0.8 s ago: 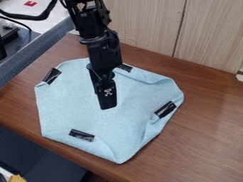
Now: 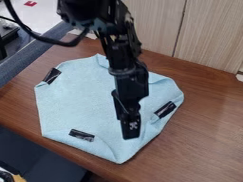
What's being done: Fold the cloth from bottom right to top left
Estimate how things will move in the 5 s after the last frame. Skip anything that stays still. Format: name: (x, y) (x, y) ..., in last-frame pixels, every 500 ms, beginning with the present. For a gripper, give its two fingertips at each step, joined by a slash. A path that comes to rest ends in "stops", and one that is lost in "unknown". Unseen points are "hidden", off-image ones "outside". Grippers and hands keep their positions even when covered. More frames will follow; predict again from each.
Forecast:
light blue cloth: (104, 105) (104, 105) (104, 105) (105, 106) (106, 108) (100, 101) (97, 96) (96, 96) (94, 96) stops
black robot gripper: (125, 120)/(132, 138) (130, 136)/(143, 158) (134, 144)/(146, 163) (137, 151)/(144, 155) (139, 156)/(143, 156) (130, 120)/(134, 119) (120, 96)/(124, 96) (107, 91)/(113, 93) (95, 86)/(103, 90) (84, 80)/(93, 86) (79, 68)/(89, 78)

